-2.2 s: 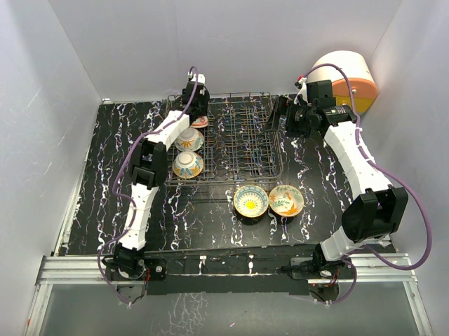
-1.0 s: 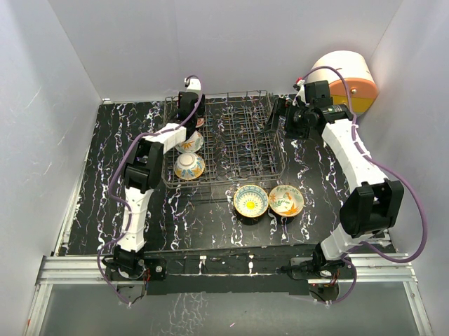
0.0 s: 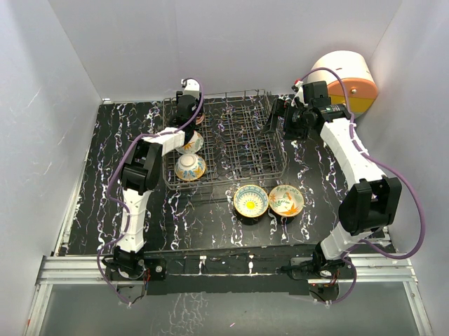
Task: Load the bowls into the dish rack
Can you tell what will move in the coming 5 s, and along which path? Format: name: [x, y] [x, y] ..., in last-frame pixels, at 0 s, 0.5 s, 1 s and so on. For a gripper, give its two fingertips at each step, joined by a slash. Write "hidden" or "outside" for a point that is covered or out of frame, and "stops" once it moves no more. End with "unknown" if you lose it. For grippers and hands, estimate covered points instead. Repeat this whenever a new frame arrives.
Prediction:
yellow bowl with blue patterned interior: [250, 202] [250, 202] [250, 202] [250, 202] [250, 202] [250, 202] [250, 202] [250, 202] [250, 202] hidden [244, 122]
robot's left gripper: [185, 102]/[195, 102] [185, 106]/[195, 106] [184, 110]/[194, 110] [179, 110]/[201, 109] [181, 84]/[204, 83] [233, 152]/[253, 166] [257, 202]/[270, 219] [257, 207]/[266, 220] [260, 209]/[261, 210] [275, 184]/[276, 185] [252, 111]/[253, 111]
robot's right gripper: [262, 132]/[283, 138] [262, 132]/[283, 138] [262, 133]/[283, 139] [262, 134]/[283, 140] [265, 139]/[286, 144] [276, 141]/[298, 150] [295, 134]/[314, 148] [296, 137]/[315, 151] [296, 137]/[315, 151] [299, 136]/[318, 151] [301, 136]/[319, 151]

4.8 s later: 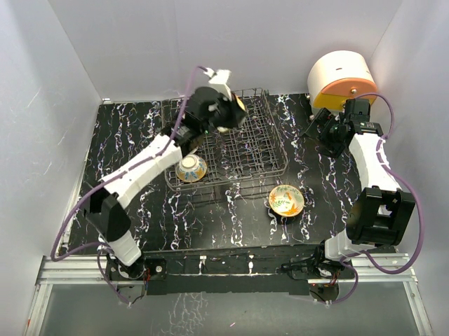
red patterned bowl: hidden [192, 123] [192, 123] [192, 122] [194, 121] [197, 119] [201, 117] [209, 115] [219, 114] stops
white bowl with orange flower and green leaves: [184, 144] [184, 144] [184, 144] [184, 143] [184, 142] [185, 139] [186, 136] [190, 131] [195, 125] stops
blue and orange patterned bowl: [191, 168] [191, 168] [191, 168] [191, 167] [190, 167] hidden [185, 159] [182, 153] [180, 145] stops
yellow bowl with blue patterned interior: [230, 114] [263, 134] [267, 142] [267, 147] [265, 148] [263, 152] [257, 161] [246, 168] [235, 175] [232, 178] [231, 177]
robot's left gripper: [246, 116]/[247, 116] [269, 126]/[269, 126] [271, 131]/[272, 130] [269, 134]/[269, 133] [265, 135]/[265, 134] [262, 142]/[262, 140] [254, 152]/[254, 144] [246, 162]/[253, 144] [231, 165]/[246, 150] [216, 159]/[237, 151] [251, 145]/[274, 156]

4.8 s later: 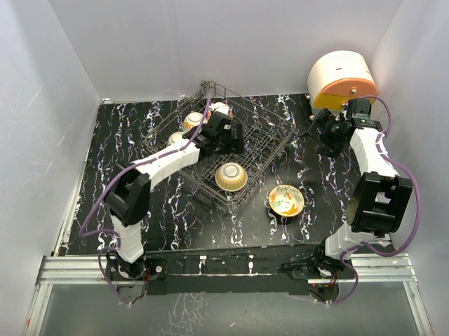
cream bowl with orange floral interior: [286, 201] [286, 201] [286, 201] [286, 201] [287, 196] [289, 148] [266, 119] [266, 136] [268, 142] [259, 144] [251, 147]
robot's left gripper: [219, 150]/[242, 149] [276, 174]/[292, 194] [286, 208]/[296, 230] [285, 208]/[293, 229] [293, 209]/[294, 210] [298, 178]/[300, 180] [264, 104]/[265, 103] [270, 132]/[271, 131] [269, 130]/[270, 129] [256, 133]/[257, 130] [245, 145]/[251, 133]
robot's right gripper: [301, 136]/[317, 151] [303, 135]/[319, 151] [315, 130]/[331, 147] [317, 131]/[333, 148] [316, 133]/[332, 150] [324, 132]/[338, 150] [324, 129]/[337, 148] [327, 132]/[339, 151] stops

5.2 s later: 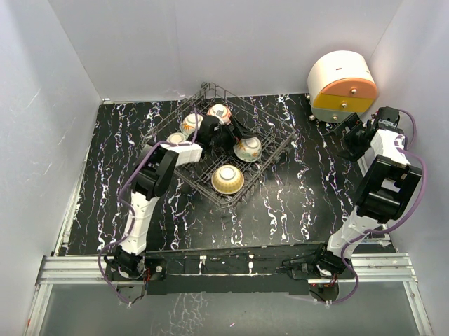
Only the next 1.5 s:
robot's left gripper: [242, 148]/[253, 135] [226, 150]/[243, 141] [225, 136]/[247, 132] [187, 130]/[214, 130]
robot's right gripper: [326, 135]/[338, 153] [327, 134]/[339, 152] [315, 122]/[331, 138] [260, 125]/[281, 132]

